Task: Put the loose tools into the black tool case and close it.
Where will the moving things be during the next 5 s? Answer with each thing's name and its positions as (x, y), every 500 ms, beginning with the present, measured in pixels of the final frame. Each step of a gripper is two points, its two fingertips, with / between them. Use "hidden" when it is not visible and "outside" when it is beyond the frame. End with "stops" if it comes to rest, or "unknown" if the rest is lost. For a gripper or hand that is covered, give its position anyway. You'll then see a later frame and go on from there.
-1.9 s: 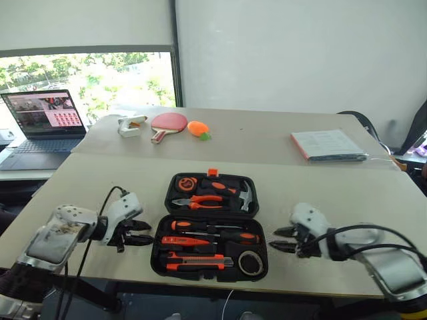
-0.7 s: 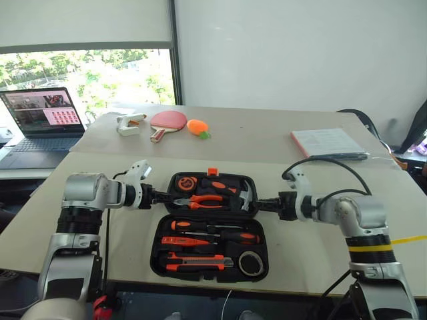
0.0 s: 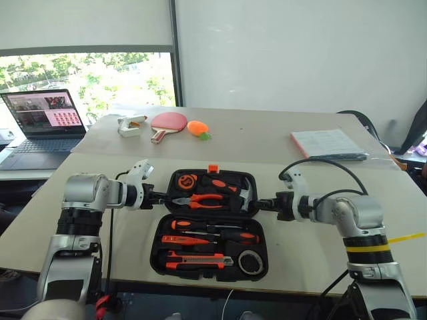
black tool case: (210, 227) (214, 208) (214, 205) (210, 214) (208, 221) (206, 225) (207, 225) (211, 226) (211, 224) (214, 215) (218, 206)
left gripper: (175, 196)/(175, 200) (180, 182)/(177, 186) (175, 179)/(174, 183) (147, 190)/(160, 201) (158, 190)/(169, 199) (185, 187)/(185, 191) (194, 192)/(191, 196) (186, 189)/(185, 193) (180, 188)/(180, 191) (178, 184)/(178, 188) (177, 181)/(176, 184)
right gripper: (254, 201)/(252, 205) (259, 190)/(258, 193) (263, 193)/(262, 196) (267, 206)/(260, 225) (271, 203)/(258, 217) (260, 203)/(255, 206) (255, 208)/(253, 212) (262, 208)/(260, 211) (261, 205)/(260, 208) (266, 197)/(264, 201) (271, 190)/(268, 194)

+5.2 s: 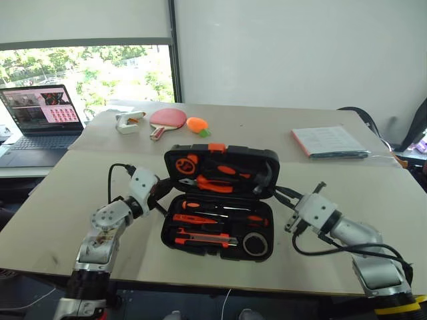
black tool case: (220, 202) (216, 212) (213, 223) (213, 230) (212, 229) (207, 226) (208, 229) (211, 228) (212, 228) (210, 225) (210, 222)
left gripper: (176, 179)/(175, 183) (155, 192)/(158, 202) (131, 206)/(139, 225) (137, 194)/(143, 209) (181, 183)/(181, 185) (189, 192)/(190, 194) (185, 203)/(186, 206) (215, 213)/(214, 216) (221, 215)/(220, 217) stops
right gripper: (274, 187)/(270, 191) (278, 209)/(274, 226) (283, 232)/(278, 263) (273, 252)/(269, 277) (250, 264)/(250, 268) (246, 253)/(246, 255) (255, 247)/(255, 250) (232, 260)/(232, 263) (218, 259)/(218, 261) (216, 253)/(216, 256) (217, 249)/(217, 251)

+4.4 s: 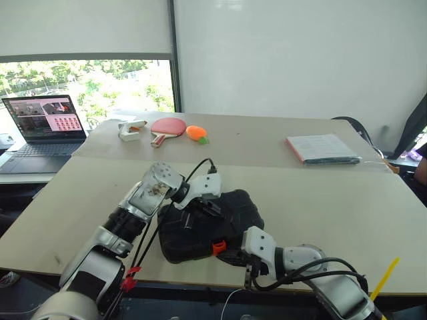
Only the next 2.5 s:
right gripper: (216, 254)/(216, 257) (217, 249)/(216, 252) (217, 245)/(217, 248) (224, 244)/(225, 246) (227, 242)/(227, 245) (230, 240)/(230, 244)

